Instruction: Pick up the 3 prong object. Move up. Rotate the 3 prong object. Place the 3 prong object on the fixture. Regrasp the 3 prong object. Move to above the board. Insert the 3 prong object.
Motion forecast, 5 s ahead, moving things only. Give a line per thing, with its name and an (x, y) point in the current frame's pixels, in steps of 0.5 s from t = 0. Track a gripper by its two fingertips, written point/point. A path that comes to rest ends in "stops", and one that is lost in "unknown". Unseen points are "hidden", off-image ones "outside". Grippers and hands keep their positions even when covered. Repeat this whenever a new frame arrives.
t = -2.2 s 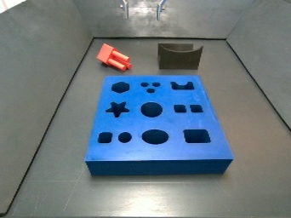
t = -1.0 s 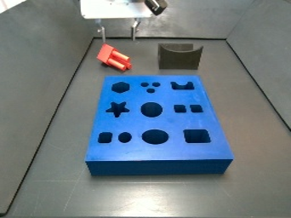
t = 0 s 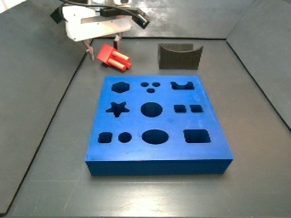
red three-prong object: (114, 57) (114, 57) (114, 57) (115, 57) (113, 58) (115, 58) (114, 49) (117, 40) (125, 34) (126, 32) (121, 34)
gripper: (116, 54)/(95, 60) (115, 56)/(97, 64) (116, 57)/(97, 65) (111, 60)/(103, 64) (111, 61)/(102, 64) (111, 61)/(102, 64) (110, 53)/(102, 57) (109, 44)/(101, 47) (120, 37)/(112, 41) (124, 38)/(115, 40) (125, 38)/(114, 40)

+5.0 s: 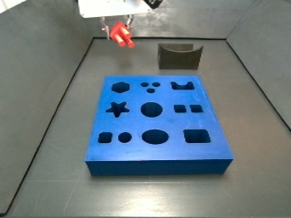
red three-prong object: (121, 34) (118, 35) (114, 35) (110, 34) (107, 34) (105, 33) (106, 32) (109, 31) (112, 31) (115, 30) (117, 30)
gripper: (125, 38)/(114, 40) (125, 39)/(114, 39) (125, 40)/(114, 39) (124, 40)/(115, 38) (122, 41)/(117, 38) (120, 41)/(119, 37) (118, 41)/(120, 37) (116, 41)/(122, 37) (115, 40)/(124, 38) stops

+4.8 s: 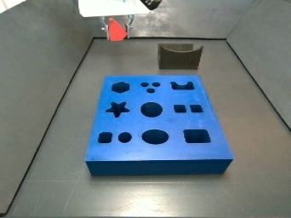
red three-prong object: (116, 30) (117, 30) (117, 36) (118, 43) (118, 47) stops
gripper: (114, 39)/(125, 38) (114, 39)/(125, 39) (114, 46)/(125, 46) (114, 52)/(125, 53) (109, 54)/(133, 54) (107, 43)/(132, 43) (107, 34)/(133, 33) (107, 37)/(131, 33) (109, 38)/(129, 32) (112, 39)/(126, 31) (117, 39)/(122, 31)

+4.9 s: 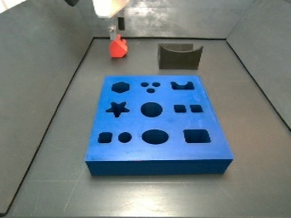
gripper: (116, 39)/(122, 31) (121, 39)/(118, 31) (125, 39)/(114, 32) (129, 38)/(111, 33) (131, 36)/(108, 34) (132, 35)/(107, 36) (131, 42)/(106, 42) (132, 50)/(107, 50) (132, 54)/(108, 53) (132, 57)/(108, 56) (126, 54)/(115, 54)

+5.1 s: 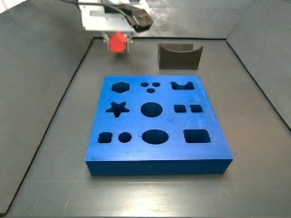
red three-prong object: (118, 42) (117, 31) (117, 22) (116, 12) (114, 4) hidden hidden hidden hidden hidden (168, 3)
gripper: (126, 52)/(115, 52) (125, 41)/(114, 41) (125, 33)/(114, 33) (125, 22)/(113, 23) (124, 11)/(111, 11) outside outside outside outside (171, 1)/(157, 3) (181, 5)/(167, 6)

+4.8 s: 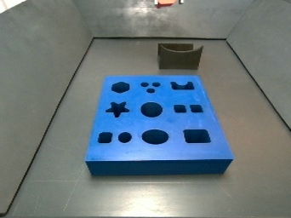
red three-prong object: (166, 0) (171, 7) (177, 13) (180, 27) (180, 37) (180, 44) stops
gripper: (178, 5)/(163, 6) (187, 5)/(173, 6) (190, 15)/(177, 15) (188, 38)/(176, 38) (189, 45)/(177, 44) (198, 43)/(170, 42) (202, 22)/(172, 21) (206, 6)/(174, 4) (209, 2)/outside (208, 3)/outside (206, 2)/outside

